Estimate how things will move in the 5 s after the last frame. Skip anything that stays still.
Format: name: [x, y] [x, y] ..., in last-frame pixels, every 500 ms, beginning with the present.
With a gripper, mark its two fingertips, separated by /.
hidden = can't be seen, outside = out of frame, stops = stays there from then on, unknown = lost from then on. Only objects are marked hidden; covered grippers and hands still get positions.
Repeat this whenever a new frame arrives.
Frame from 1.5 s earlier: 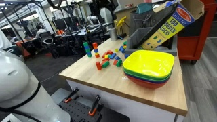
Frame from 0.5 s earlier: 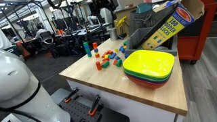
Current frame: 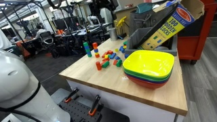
gripper: [115, 19]/[103, 22] [115, 20]/[102, 23] [110, 24]/[100, 25] [108, 31]/[99, 31] [108, 32]/[99, 32] [111, 36]/[103, 35] [118, 48]/[110, 47] [125, 60]/[117, 58] [127, 66]/[119, 64] [127, 66]/[118, 65] [129, 66]/[120, 64]

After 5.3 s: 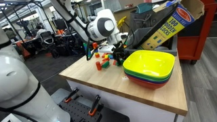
gripper: [129, 66]/[120, 65] [129, 68]/[120, 66] [124, 67]/[115, 65] [120, 62]/[112, 60] [129, 62]/[120, 60] [131, 65]/[122, 63] [134, 66]/[125, 65] [134, 67]/[125, 66] [134, 67]/[125, 66] [128, 72]/[120, 69] [127, 67]/[120, 64]

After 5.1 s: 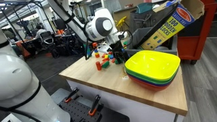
gripper: [128, 66]/[120, 63] [131, 64]/[124, 61] [130, 67]/[122, 64] [130, 70]/[122, 67] [125, 70]/[119, 67] [120, 67]/[113, 64] [127, 65]/[120, 63] [132, 67]/[124, 65] [132, 69]/[124, 67] [131, 69]/[124, 67] [127, 70]/[120, 67]

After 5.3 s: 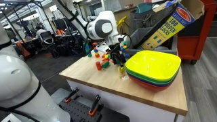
yellow wooden block: [121, 69] [121, 69] [120, 69] [120, 68] [120, 68] [120, 68] [120, 66] [114, 58] [106, 48] [102, 44] [98, 42]
gripper: [123, 68]/[116, 64] [121, 62]/[114, 59] [125, 61]/[117, 59] [126, 65]/[116, 63] [127, 69]/[116, 67] [125, 70]/[119, 69] [124, 69]/[120, 68] [119, 59]/[116, 58] [110, 49]/[106, 49] [106, 44]/[103, 43] [104, 39]/[101, 39]

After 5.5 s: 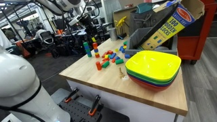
yellow wooden block: [94, 39] [86, 38] [83, 37] [82, 36] [81, 36] [79, 37] [77, 36] [78, 35] [79, 36] [81, 36] [83, 38]
gripper: [97, 40]/[95, 40] [88, 39]/[86, 39] [85, 38]/[83, 37] [85, 37]/[83, 37] [85, 37]/[83, 37] [82, 37]/[80, 37] [79, 37]/[77, 37] [81, 36]/[79, 36] [81, 37]/[79, 37] [83, 37]/[81, 37] [85, 38]/[83, 38]

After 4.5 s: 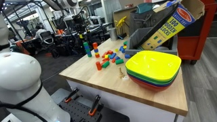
yellow wooden block: [81, 36] [83, 38] [83, 39] stops
gripper: [84, 37]/[82, 37] [85, 38]/[83, 38] [86, 40]/[83, 40] [86, 41]/[84, 41] [86, 41]/[84, 41] [87, 41]/[84, 41] [86, 42]/[84, 42] [86, 42]/[84, 42] [86, 42]/[84, 42] [86, 42]/[84, 42] [87, 41]/[82, 41]

